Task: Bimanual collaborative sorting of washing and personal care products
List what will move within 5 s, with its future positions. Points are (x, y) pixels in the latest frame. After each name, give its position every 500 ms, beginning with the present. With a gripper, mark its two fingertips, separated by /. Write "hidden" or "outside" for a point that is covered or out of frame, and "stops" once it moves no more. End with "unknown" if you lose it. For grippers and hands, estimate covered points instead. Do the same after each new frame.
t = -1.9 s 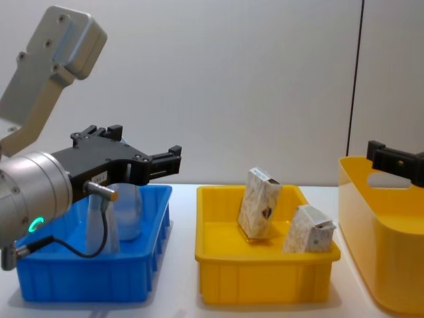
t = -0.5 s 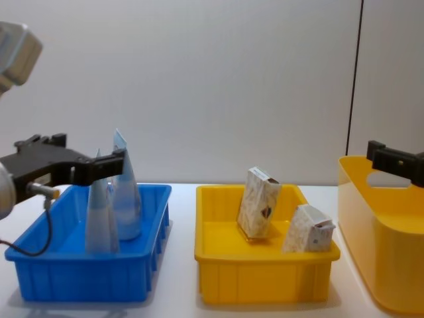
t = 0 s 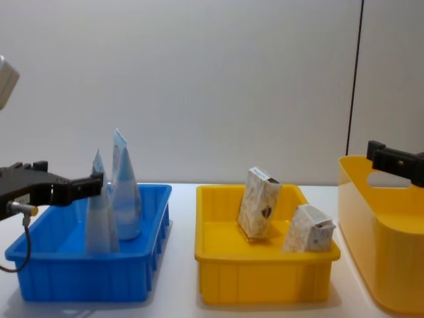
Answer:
light blue cleanser tube: (101, 216) (101, 215) (101, 215) (102, 214) (102, 210) (102, 192) (103, 154) (120, 121) (164, 95) (198, 84) (219, 77)
left gripper: (41, 168)/(99, 181) (51, 184)/(106, 196) (66, 195)/(116, 206) (81, 200)/(118, 209) (95, 199)/(116, 205) (94, 181)/(115, 186) (96, 144)/(118, 148) (113, 113)/(135, 116) (159, 89)/(182, 92) (192, 77)/(215, 79) (213, 69)/(235, 72)
right gripper: (374, 150)/(423, 131) (374, 150)/(423, 131) (374, 150)/(423, 131) (374, 150)/(423, 131) (374, 150)/(423, 131) (374, 150)/(423, 131) (374, 150)/(423, 131) (374, 150)/(423, 131) (374, 150)/(423, 131) (371, 151)/(423, 131) (353, 151)/(406, 131)

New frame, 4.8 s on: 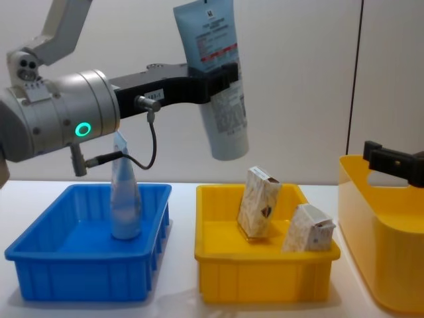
light blue cleanser tube: (217, 78) (222, 76) (227, 74) (227, 74) (227, 74) (227, 74) (227, 73) (225, 73) (227, 76) (251, 73) (288, 79)
left gripper: (211, 70)/(233, 73) (216, 68)/(238, 71) (221, 66)/(242, 68) (221, 66)/(243, 68) (221, 66)/(243, 68) (221, 66)/(243, 68) (221, 65)/(243, 67) (219, 64)/(246, 67) (212, 61)/(256, 70) (210, 60)/(258, 70) (209, 60)/(260, 71)
right gripper: (370, 151)/(423, 131) (328, 152)/(380, 130) (287, 152)/(336, 129) (254, 153)/(298, 124) (228, 152)/(268, 121) (213, 145)/(249, 114) (206, 135)/(240, 108) (201, 130)/(230, 109) (209, 123)/(227, 111) (240, 111)/(256, 102) (281, 110)/(296, 103)

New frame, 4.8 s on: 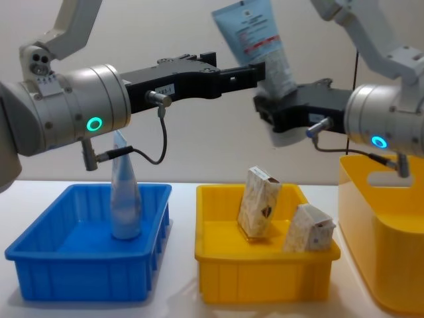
light blue cleanser tube: (266, 72) (322, 90) (379, 108) (423, 128) (423, 158) (421, 187) (421, 205) (421, 205) (421, 205) hidden hidden
right gripper: (259, 104)/(274, 97) (314, 119)/(328, 112) (369, 135)/(381, 128) (411, 148)/(423, 141) (402, 151)/(423, 142) (393, 155)/(423, 144) (377, 156)/(415, 146) (349, 155)/(394, 147) (321, 153)/(372, 148) (303, 165)/(356, 161) (291, 186)/(343, 183)

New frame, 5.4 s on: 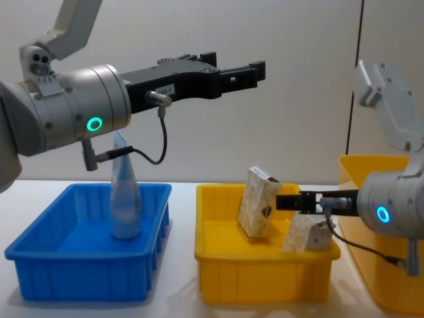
white marbled soap carton: (307, 240) (307, 240) (307, 240) (305, 235) (301, 227) (297, 218) (292, 168) (322, 134) (367, 146) (400, 183) (390, 225)
right gripper: (281, 203)/(333, 201) (274, 212)/(326, 209) (279, 219)/(318, 216) (285, 214)/(313, 211) (287, 200)/(310, 198) (288, 186)/(307, 185) (290, 134)/(308, 134) (317, 102)/(335, 102) (356, 110)/(375, 110) (388, 127)/(411, 127) (377, 129)/(423, 130)

